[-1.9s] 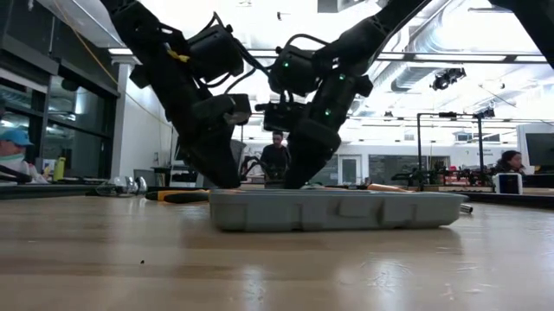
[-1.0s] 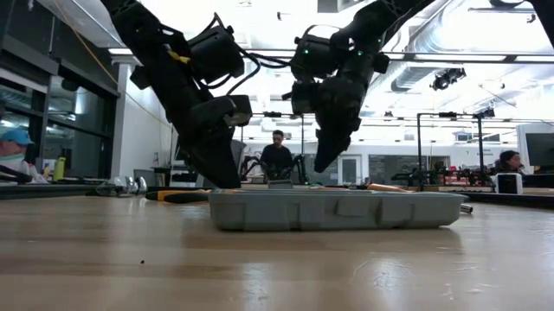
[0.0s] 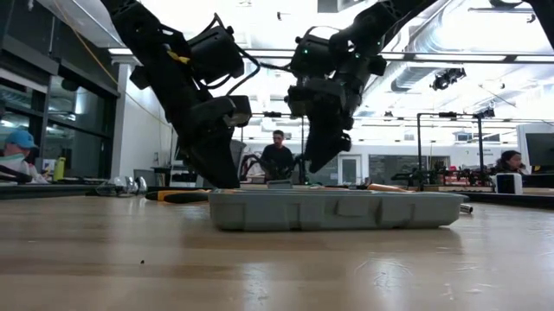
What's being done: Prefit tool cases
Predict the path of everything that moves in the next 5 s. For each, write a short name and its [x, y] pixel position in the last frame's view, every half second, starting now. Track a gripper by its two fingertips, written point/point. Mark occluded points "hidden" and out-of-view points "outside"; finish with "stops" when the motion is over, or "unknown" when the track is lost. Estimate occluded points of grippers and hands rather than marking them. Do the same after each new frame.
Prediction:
grey plastic tool case: [335, 208] [334, 208] [332, 208] [329, 208] [329, 208] [330, 207] [307, 207] [284, 206] [276, 206] [273, 206] [258, 205]
small orange-handled screwdriver: hidden hidden hidden hidden hidden hidden hidden hidden [318, 159] [330, 137] [374, 156]
robot's right gripper: [308, 162]/[313, 172] [325, 172]/[327, 178] [339, 177]/[338, 182] [323, 174]/[312, 175] [323, 198]/[317, 195] [329, 208]/[326, 203] [333, 218]/[333, 213] [326, 199]/[331, 199] [311, 156]/[320, 162] [323, 136]/[335, 140] [358, 158]/[372, 159]

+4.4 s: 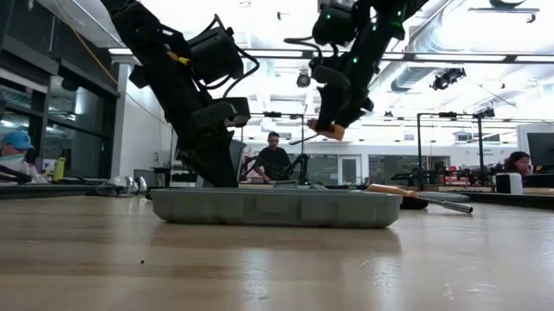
grey plastic tool case: [276, 206] [261, 205] [245, 203] [234, 202] [239, 203] [240, 203] [240, 203] [240, 203] [232, 204] stops
small orange-handled screwdriver: [321, 133] [365, 152] [409, 171] [444, 188] [442, 197] stops
robot's left gripper: [231, 194]/[236, 191] [233, 191]/[238, 188] [226, 193]/[232, 189] [225, 192]/[233, 186] [227, 178]/[235, 171] [225, 166]/[228, 158] [198, 178]/[191, 175] [202, 182]/[199, 180] [216, 165]/[210, 160] [207, 184]/[192, 183] [201, 210]/[192, 213]
robot's right gripper: [320, 132]/[332, 136] [355, 151]/[368, 152] [397, 174]/[419, 178] [433, 185]/[458, 190] [422, 174]/[456, 185] [364, 120]/[387, 151] [350, 139]/[368, 168] [324, 178]/[326, 180] [330, 219]/[330, 219] stops

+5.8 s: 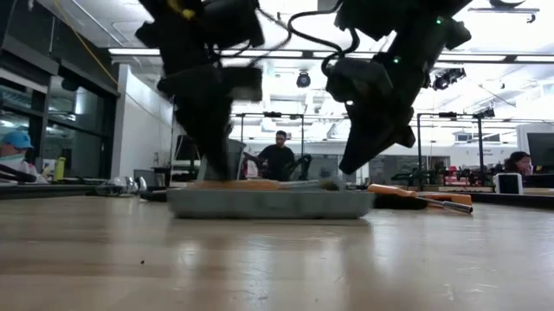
grey plastic tool case: [271, 203] [284, 204] [292, 204] [283, 204] [278, 204] [280, 203] [274, 203] [255, 202] [254, 202] [263, 200] [262, 201]
orange utility knife: [237, 185] [245, 185] [250, 185] [241, 187] [235, 187] hidden hidden hidden hidden hidden hidden
robot's left gripper: [228, 180]/[228, 179] [239, 158]/[239, 158] [250, 159]/[250, 155] [225, 191]/[220, 186] [233, 213]/[229, 216] [222, 228]/[221, 229] [238, 170]/[238, 170] [239, 157]/[239, 155] [212, 178]/[209, 181] [223, 181]/[217, 189] [219, 197]/[214, 198]
robot's right gripper: [345, 173]/[345, 173] [343, 168]/[343, 168] [343, 206]/[343, 206] [334, 212]/[334, 212] [331, 211]/[331, 211] [327, 199]/[327, 199] [331, 171]/[331, 171] [321, 219]/[321, 219] [315, 208]/[315, 208] [297, 183]/[297, 183] [297, 183]/[297, 183]

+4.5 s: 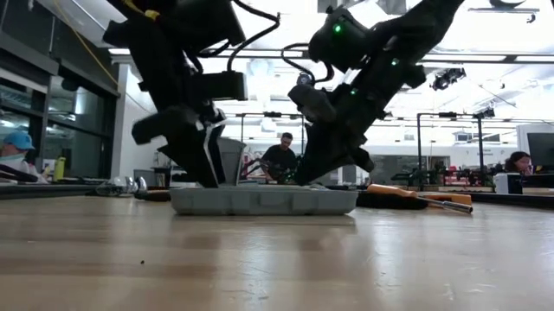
grey plastic tool case: [263, 200] [262, 201] [259, 201] [247, 202] [248, 203] [240, 202] [229, 201] [227, 201] [231, 202] [237, 202] [242, 202]
robot's left gripper: [223, 181]/[217, 189] [219, 197]/[214, 198] [218, 199]/[214, 195] [208, 206]/[206, 198] [194, 215]/[197, 201] [203, 215]/[201, 206] [199, 184]/[197, 173] [185, 200]/[181, 191] [184, 215]/[182, 209] [191, 215]/[189, 205] [195, 214]/[194, 205]
robot's right gripper: [297, 183]/[297, 183] [297, 183]/[297, 183] [293, 185]/[293, 185] [274, 196]/[274, 196] [270, 199]/[270, 199] [308, 191]/[308, 191] [291, 218]/[291, 218] [284, 215]/[284, 215] [298, 183]/[298, 183] [325, 204]/[325, 204] [348, 204]/[348, 204]

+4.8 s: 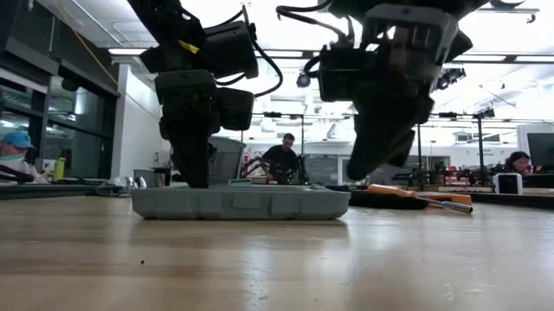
grey plastic tool case: [241, 202] [243, 201] [245, 200] [243, 200] [224, 200] [210, 200] [204, 199] [198, 198] [200, 199] [196, 199] [192, 199]
robot's left gripper: [191, 215]/[189, 205] [194, 219]/[195, 210] [216, 216]/[227, 212] [230, 212]/[243, 197] [234, 204]/[248, 182] [268, 155]/[278, 125] [210, 190]/[221, 172] [187, 164]/[196, 157] [177, 192]/[187, 184] [189, 191]/[202, 181] [193, 186]/[205, 176]
robot's right gripper: [355, 181]/[355, 181] [323, 220]/[323, 220] [302, 211]/[302, 211] [302, 211]/[302, 211] [301, 211]/[301, 211] [285, 194]/[285, 194] [288, 198]/[288, 198] [286, 197]/[286, 197] [276, 188]/[276, 188] [281, 211]/[281, 211] [277, 212]/[277, 212]

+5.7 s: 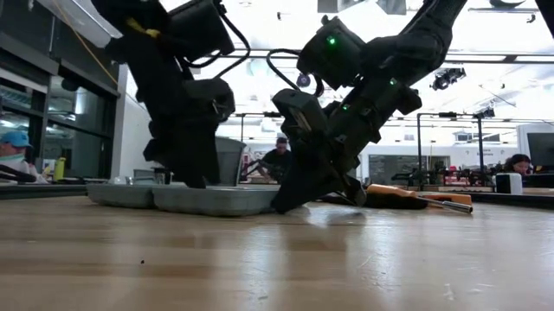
grey plastic tool case: [190, 199] [199, 199] [209, 198] [215, 198] [212, 198] [211, 198] [204, 198] [183, 198] [132, 201] [126, 201] [113, 201]
robot's left gripper: [202, 194]/[216, 185] [192, 210]/[206, 204] [220, 201]/[235, 186] [208, 186]/[220, 171] [188, 188]/[198, 182] [188, 204]/[196, 203] [206, 202]/[217, 187] [219, 190]/[230, 173] [196, 193]/[206, 179] [107, 171]/[113, 163] [151, 191]/[160, 186]
robot's right gripper: [277, 211]/[277, 211] [275, 210]/[275, 210] [272, 207]/[272, 207] [266, 200]/[266, 200] [263, 198]/[263, 198] [263, 197]/[263, 197] [266, 199]/[266, 199] [282, 152]/[282, 152] [288, 166]/[288, 166] [273, 187]/[273, 187] [270, 195]/[270, 195]

